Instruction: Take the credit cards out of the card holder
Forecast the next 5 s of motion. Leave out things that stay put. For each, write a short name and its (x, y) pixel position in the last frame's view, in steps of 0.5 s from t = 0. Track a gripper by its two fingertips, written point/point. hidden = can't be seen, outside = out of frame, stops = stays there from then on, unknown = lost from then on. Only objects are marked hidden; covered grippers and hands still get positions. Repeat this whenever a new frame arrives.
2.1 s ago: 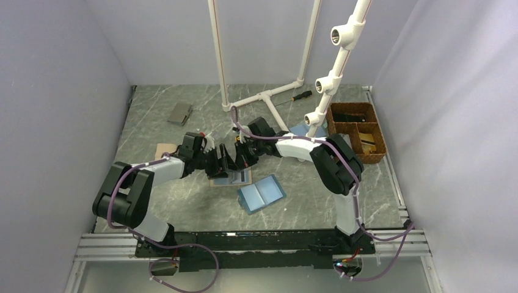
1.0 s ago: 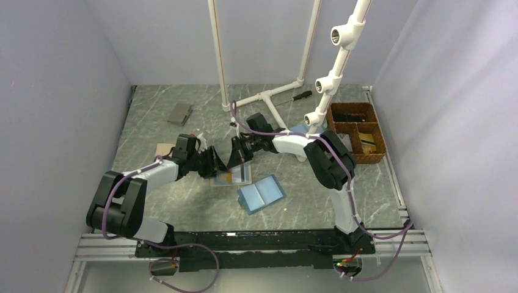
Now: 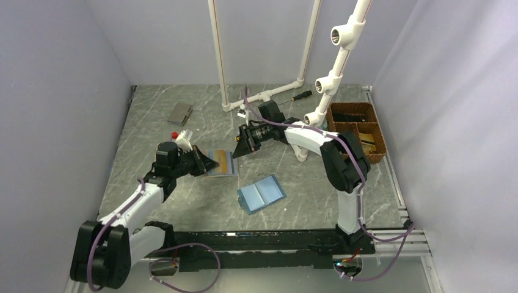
tan card holder with blue sleeves: (220, 163) (219, 161) (219, 159) (221, 156) (223, 155) (223, 155) (222, 156) (215, 163) (203, 175) (204, 179) (205, 181)
orange credit card: (222, 162) (220, 160) (220, 158) (222, 156) (224, 154) (224, 155) (225, 156) (226, 159) (230, 171) (261, 187) (305, 183)
robot's left gripper: (218, 164)/(218, 164) (217, 163)/(217, 163) (217, 162)/(217, 162) (219, 160)/(219, 160) (221, 158)/(221, 158) (221, 158)/(221, 158) (217, 160)/(219, 160) (213, 162)/(213, 162) (205, 170)/(205, 170) stops
robot's right gripper: (232, 157)/(234, 156) (231, 157)/(232, 156) (231, 158)/(232, 157) (231, 158)/(231, 156) (229, 158)/(230, 157) (228, 157)/(228, 157) (229, 158)/(229, 158) (232, 160)/(232, 160) (230, 173)/(230, 173) (268, 185)/(268, 185) (311, 180)/(311, 180)

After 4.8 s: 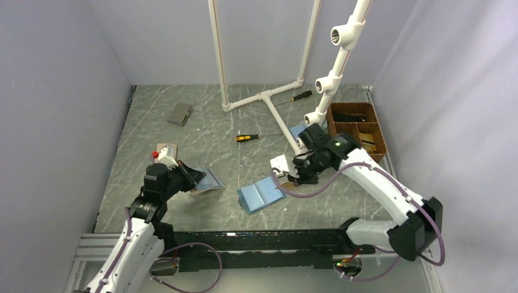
orange credit card: (288, 185) (325, 180) (359, 174) (365, 155) (372, 137) (372, 133) (370, 134) (367, 136) (366, 143) (366, 143) hidden
robot's right gripper: (295, 185)/(295, 185) (332, 181)/(332, 181) (363, 177)/(363, 177) (373, 153)/(373, 153) (376, 139)/(376, 139) (375, 135)/(375, 135) (374, 136)/(374, 136) (370, 140)/(371, 140) (373, 135)/(379, 134) (363, 155)/(368, 152) (345, 179)/(347, 173)

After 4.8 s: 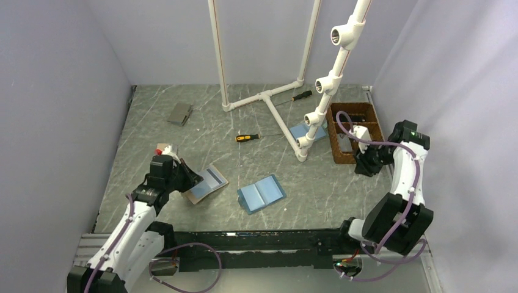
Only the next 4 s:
tan card holder with blue sleeves: (205, 184) (208, 174) (210, 165) (213, 156) stops
robot's left gripper: (202, 178)/(202, 178) (202, 181)/(202, 181) (208, 161)/(208, 161) (203, 146)/(218, 140) (194, 135)/(213, 126) (191, 115)/(208, 98) (197, 102)/(211, 84) (201, 125)/(218, 117) (197, 127)/(214, 128)
robot's right gripper: (355, 172)/(358, 167) (329, 187)/(330, 181) (306, 184)/(305, 178) (301, 183)/(301, 175) (302, 183)/(302, 174) (315, 179)/(316, 170) (319, 177)/(320, 169) (323, 169)/(326, 161) (335, 154)/(354, 146)

